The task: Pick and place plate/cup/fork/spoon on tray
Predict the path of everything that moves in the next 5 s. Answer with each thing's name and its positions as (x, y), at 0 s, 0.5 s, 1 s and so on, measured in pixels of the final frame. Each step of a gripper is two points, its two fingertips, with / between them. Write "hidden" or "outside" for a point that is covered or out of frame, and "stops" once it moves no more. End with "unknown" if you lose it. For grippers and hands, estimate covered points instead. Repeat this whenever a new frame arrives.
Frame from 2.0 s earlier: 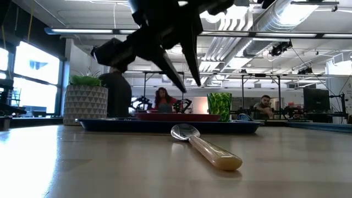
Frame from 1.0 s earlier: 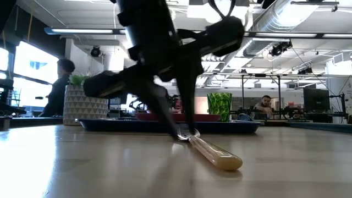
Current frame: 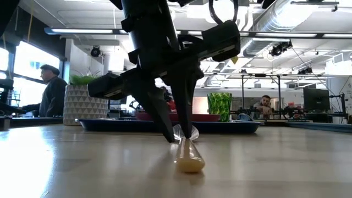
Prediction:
spoon with tan handle: (189, 150) (171, 148) (161, 146) (161, 146) (143, 144) (147, 139) (144, 120) (141, 75) (142, 46) (141, 50) (133, 75)
robot's left gripper: (166, 146)/(177, 143) (156, 136)/(167, 135) (160, 135)/(172, 133) (160, 144)/(172, 143) (150, 144)/(156, 144) (158, 139)/(163, 139) (164, 125)/(168, 124) (152, 81)/(155, 80) (148, 49)/(151, 48) (142, 49)/(145, 48) (126, 76)/(128, 76)
robot's right gripper: (260, 4)/(264, 9) (260, 4)/(264, 9) (260, 4)/(264, 9) (260, 4)/(264, 9) (260, 4)/(264, 9) (259, 4)/(264, 9) (259, 4)/(264, 9) (259, 4)/(264, 9) (259, 4)/(264, 9) (258, 5)/(263, 10) (257, 11)/(261, 14)

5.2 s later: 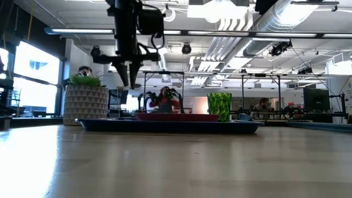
spoon with tan handle: (129, 87) (125, 103) (123, 109) (123, 111) (125, 117) hidden hidden hidden hidden hidden hidden
robot's left gripper: (128, 88)/(130, 87) (123, 103)/(125, 103) (122, 111)/(124, 111) (124, 111)/(126, 110) (126, 119)/(128, 118) (126, 125)/(129, 125) (126, 125)/(131, 124) (125, 124)/(132, 124) (126, 122)/(132, 121) (131, 102)/(137, 100) (144, 36)/(148, 30)

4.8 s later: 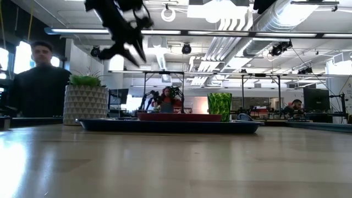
robot's left gripper: (139, 70)/(144, 67) outside outside (76, 25)/(68, 17) (83, 41)/(77, 36) (85, 47)/(79, 41) stops
robot's right gripper: (256, 11)/(259, 15) (247, 2)/(252, 8) outside outside outside outside outside (285, 18)/(280, 26) (290, 30)/(282, 39) (299, 39)/(287, 48) (296, 41)/(285, 49)

